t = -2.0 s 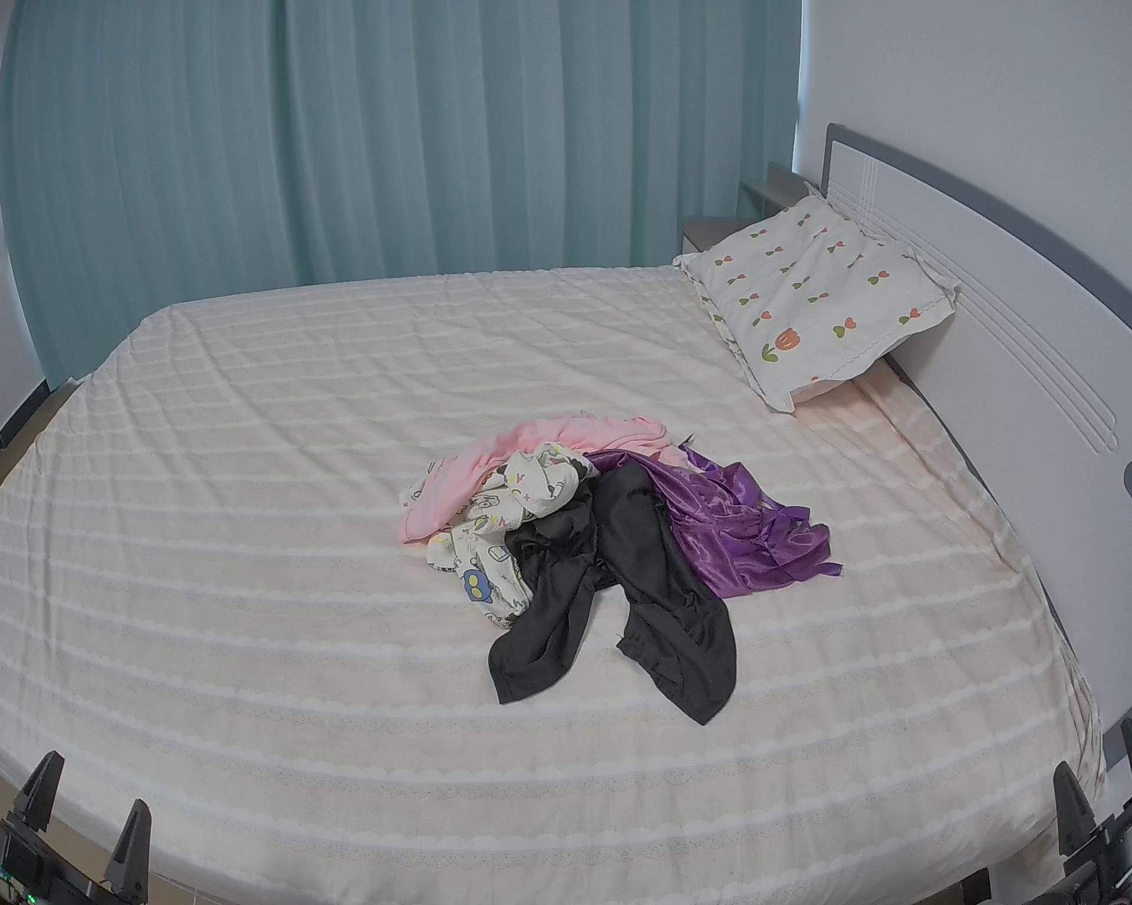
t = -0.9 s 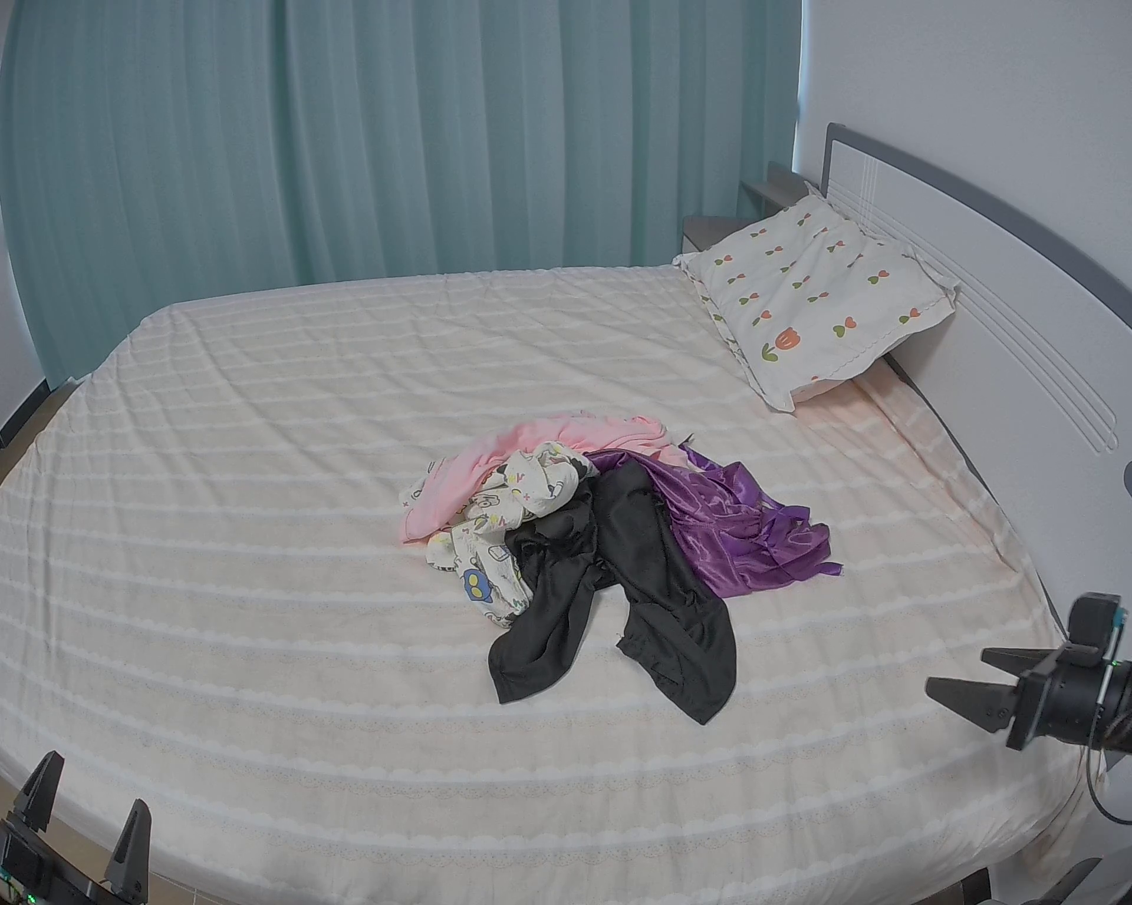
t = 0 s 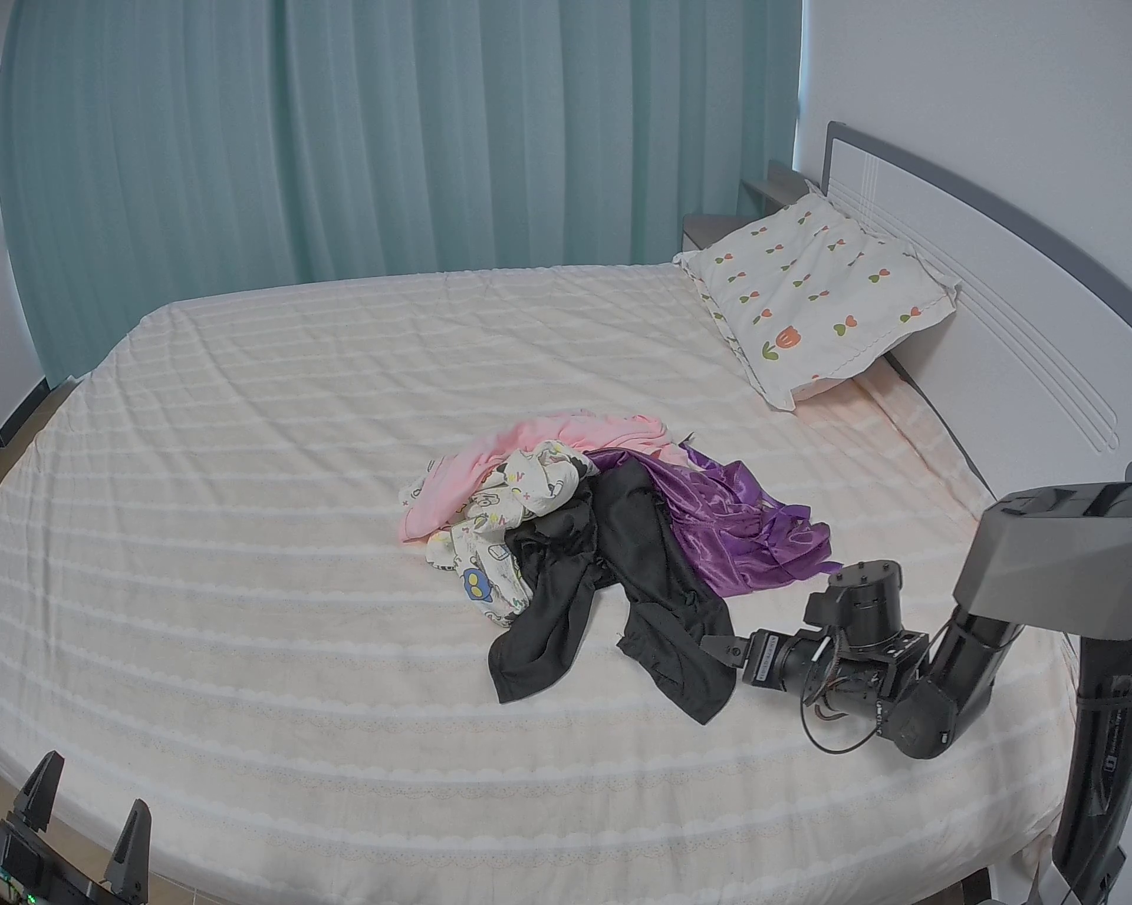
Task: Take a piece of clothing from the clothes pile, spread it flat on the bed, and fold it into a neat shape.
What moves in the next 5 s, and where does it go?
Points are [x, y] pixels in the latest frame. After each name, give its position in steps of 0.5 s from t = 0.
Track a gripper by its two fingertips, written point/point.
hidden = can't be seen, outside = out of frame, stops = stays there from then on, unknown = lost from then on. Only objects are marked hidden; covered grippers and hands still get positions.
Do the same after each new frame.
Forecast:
black T-shirt: [619, 580] [619, 580] [618, 580] [619, 580] [627, 594] [638, 610] [647, 622] stops
robot's left gripper: [58, 755]/[140, 801] [58, 755]/[140, 801] [58, 755]/[139, 801] [58, 755]/[140, 801] [58, 755]/[140, 801] [58, 755]/[140, 801] [58, 754]/[140, 802] [49, 707]/[124, 767] [186, 731]/[263, 780] [315, 714]/[402, 713] [440, 669]/[524, 646]
robot's right gripper: [709, 637]/[774, 652] [680, 657]/[746, 670] [632, 650]/[700, 660] [677, 654]/[682, 655] [718, 685]/[724, 685] [770, 705]/[774, 706] [767, 743]/[772, 744] stops

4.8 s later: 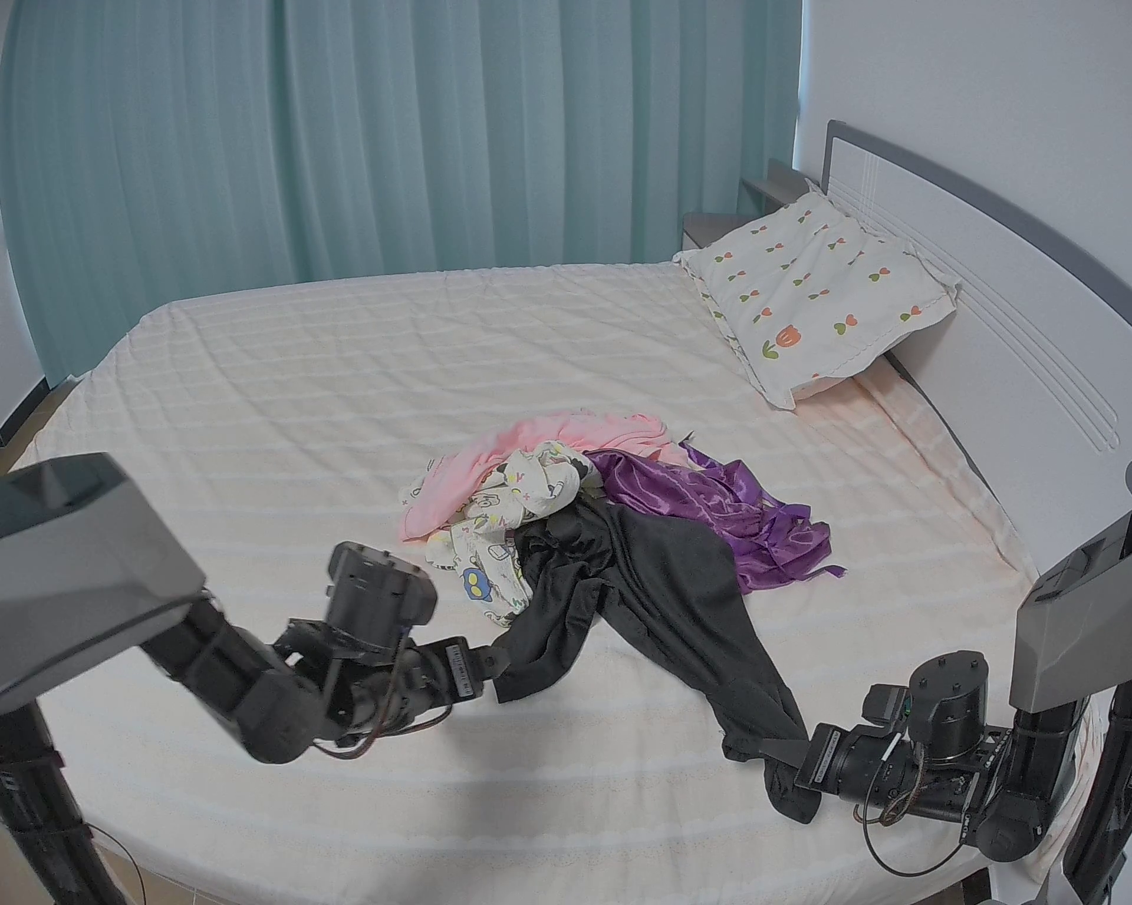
black T-shirt: [647, 622] [647, 622] [647, 622] [642, 605] [651, 594] [658, 602] [629, 647] [625, 644] [620, 632] [621, 630] [633, 633]
robot's left gripper: [412, 679]/[499, 657] [473, 662]/[552, 636] [515, 656]/[523, 653] [494, 626]/[498, 623] [429, 456]/[433, 451] [408, 535]/[412, 530] [466, 645]/[471, 642] [480, 668]/[484, 664] [471, 672]/[475, 668] [465, 665]/[469, 661] [458, 653]/[462, 648]
robot's right gripper: [765, 743]/[769, 744] [765, 743]/[769, 745] [764, 743]/[768, 745] [767, 707]/[771, 709] [872, 394]/[874, 399] [852, 518]/[853, 523] [781, 585]/[783, 589] [776, 611]/[779, 615] stops

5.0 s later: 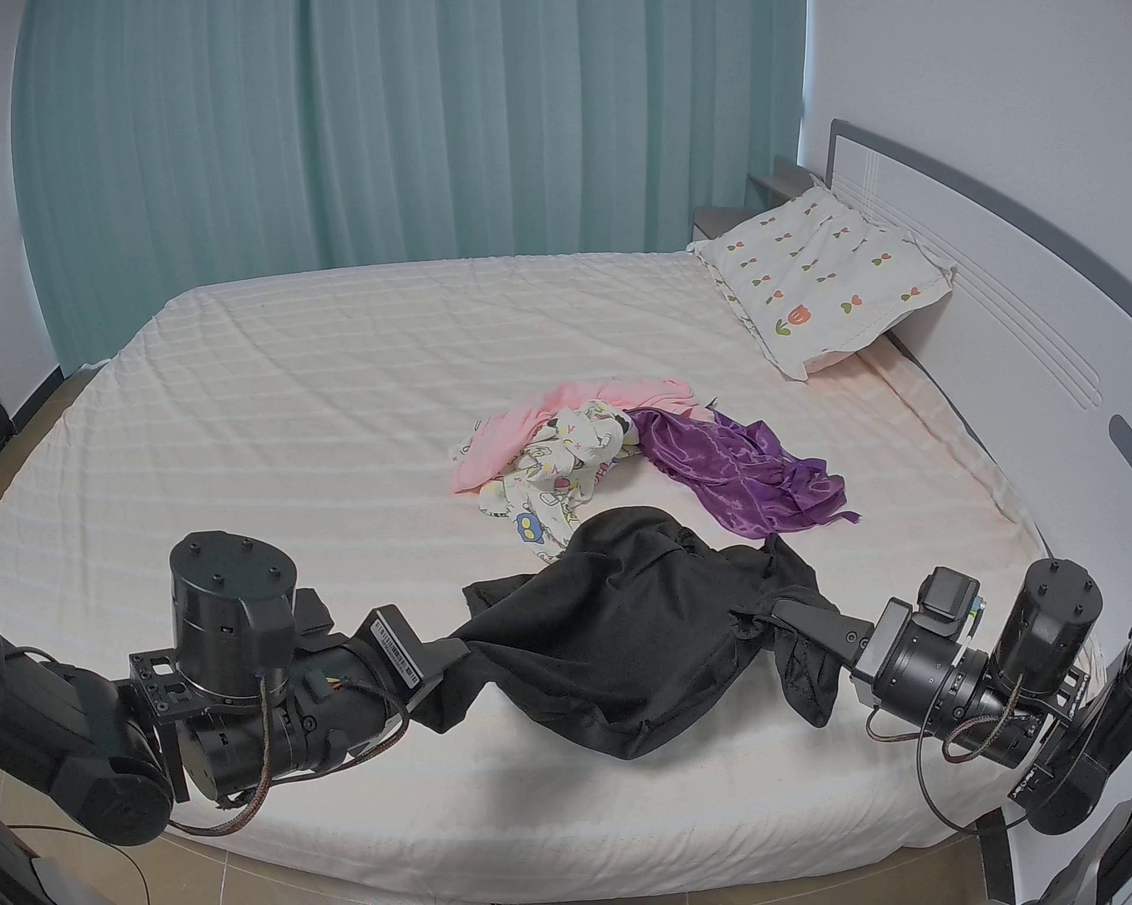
black T-shirt: [633, 633] [649, 636] [660, 642] [658, 656] [654, 665] [657, 671] [664, 666] [654, 662] [643, 630] [642, 576] [640, 521]
robot's left gripper: [458, 653]/[462, 648] [454, 646]/[458, 641] [450, 642]/[454, 637] [438, 642]/[442, 637] [436, 642]/[439, 637] [436, 648]/[439, 644] [437, 659]/[441, 655] [437, 662]/[441, 657] [401, 592]/[404, 587] [345, 440]/[348, 432] [386, 412]/[389, 405]
robot's right gripper: [781, 606]/[783, 610] [779, 605]/[781, 608] [773, 609]/[775, 612] [771, 611]/[773, 614] [769, 614]/[771, 617] [771, 615]/[773, 618] [774, 633]/[776, 636] [792, 633]/[794, 636] [869, 526]/[868, 530] [957, 168]/[957, 177] [864, 227]/[866, 234]

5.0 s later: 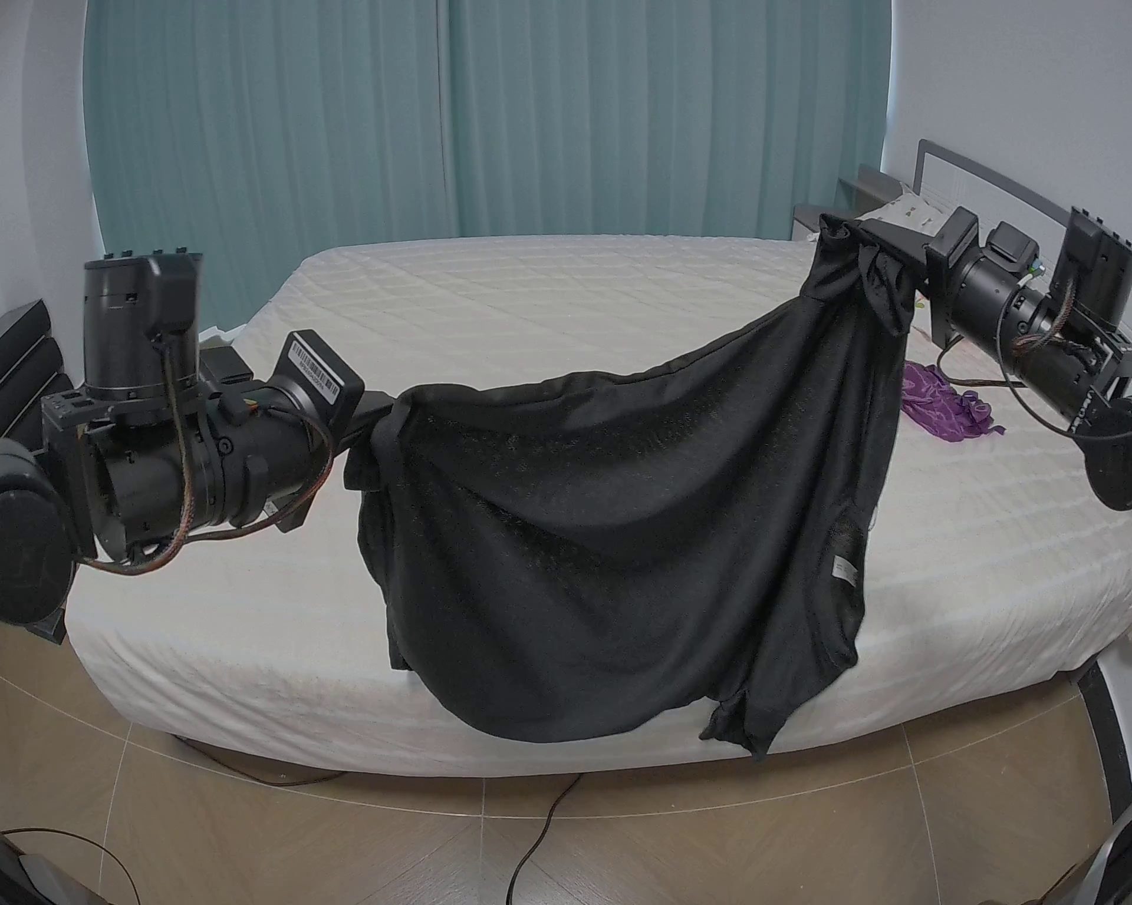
black T-shirt: [640, 521] [630, 573] [624, 611] [623, 628] [617, 648] [614, 677] [615, 689] [615, 696] [615, 696] [617, 696] [658, 684]
robot's left gripper: [386, 412]/[389, 405] [408, 435]/[412, 429] [426, 470]/[429, 465] [423, 483]/[426, 478] [418, 503]/[421, 498] [407, 536]/[435, 487] [387, 558]/[427, 486] [373, 600]/[415, 525] [363, 677]/[401, 595] [362, 687]/[398, 603] [365, 707]/[403, 627]
robot's right gripper: [864, 227]/[866, 234] [824, 276]/[827, 282] [801, 335]/[804, 340] [789, 345]/[793, 350] [770, 379]/[773, 383] [752, 397]/[765, 411] [768, 419]/[813, 466] [787, 532]/[835, 574] [774, 639]/[824, 669] [807, 675]/[810, 677] [880, 627]/[882, 629]

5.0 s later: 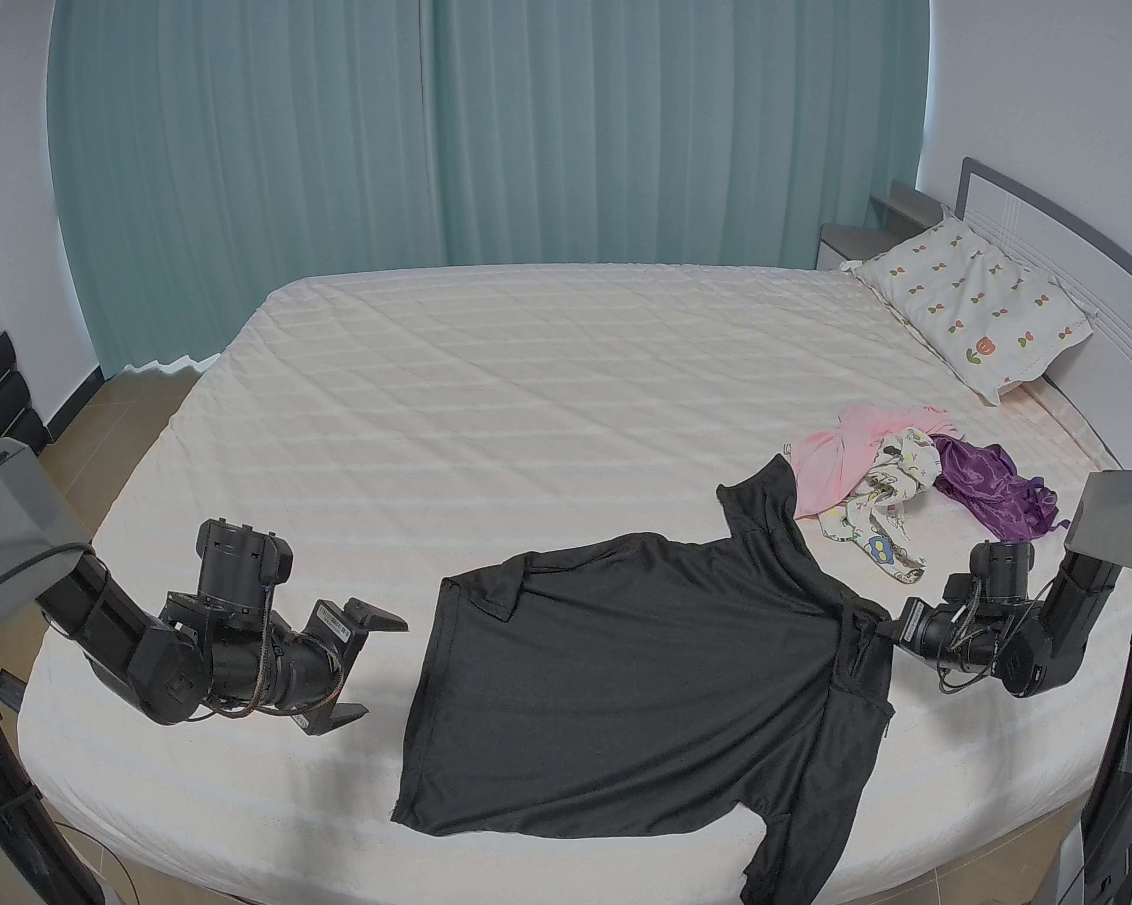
black T-shirt: [658, 684] [658, 681] [657, 671] [654, 637] [654, 633] [652, 631] [651, 629] stops
robot's left gripper: [365, 707]/[403, 627] [368, 731]/[412, 656] [375, 750]/[424, 680] [379, 754]/[436, 691] [395, 758]/[462, 712] [405, 735]/[409, 732] [373, 714]/[376, 710] stops
robot's right gripper: [880, 627]/[882, 629] [860, 611]/[901, 637] [856, 691]/[902, 725] [840, 728]/[888, 757] [828, 735]/[877, 760] [803, 745]/[856, 763] [817, 726]/[838, 738] [827, 659]/[830, 660] [815, 625]/[864, 645] [801, 732]/[853, 737] [811, 765]/[837, 765]

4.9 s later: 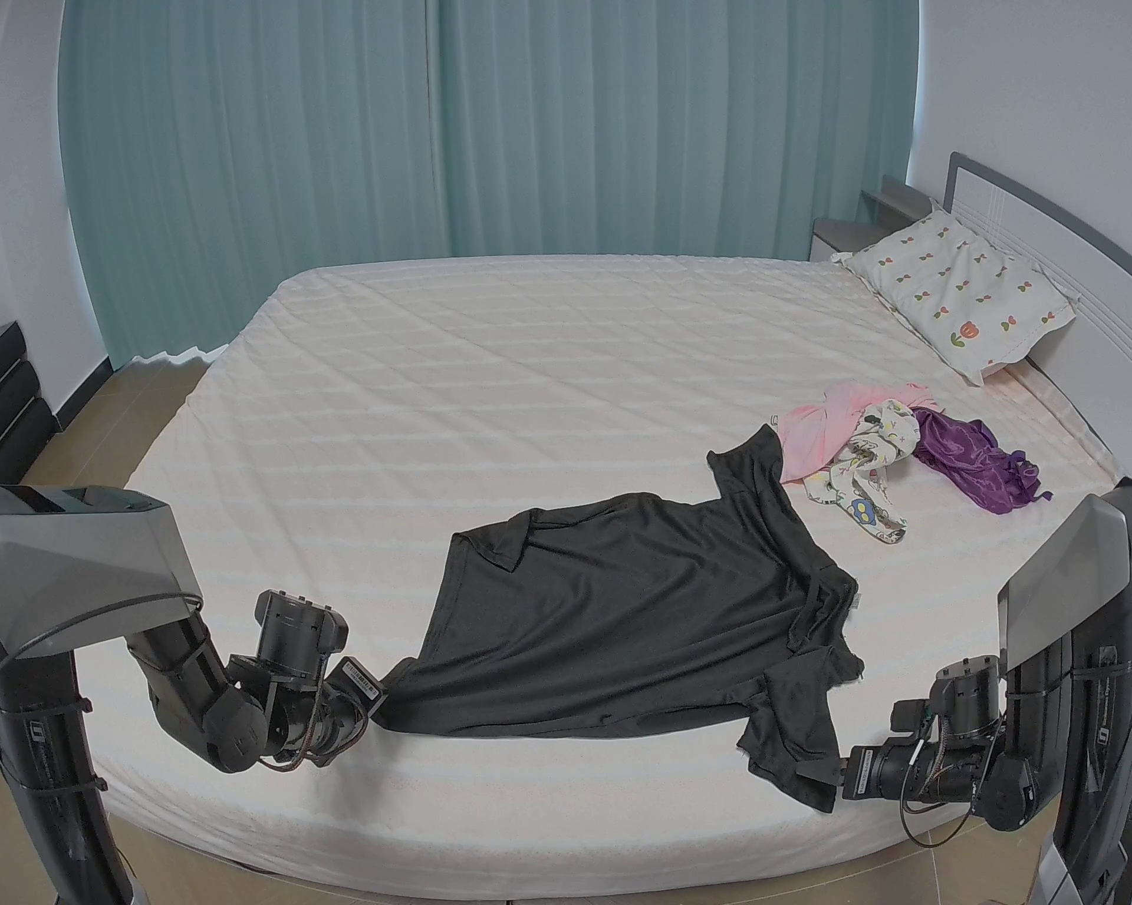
black T-shirt: [649, 620] [653, 631] [651, 642] [647, 654] stops
robot's left gripper: [369, 709]/[372, 705] [368, 711]/[372, 707] [363, 764]/[367, 761] [372, 804]/[380, 801] [339, 807]/[416, 776] [345, 765]/[406, 716] [340, 758]/[399, 706] stops
robot's right gripper: [799, 766]/[841, 765] [862, 778]/[865, 778] [909, 783]/[912, 783] [894, 789]/[930, 784] [881, 694]/[923, 718] [838, 628]/[883, 657] [859, 647]/[861, 648] [864, 646]/[877, 656] [827, 638]/[858, 661] [877, 645]/[879, 647] [910, 648]/[912, 650]

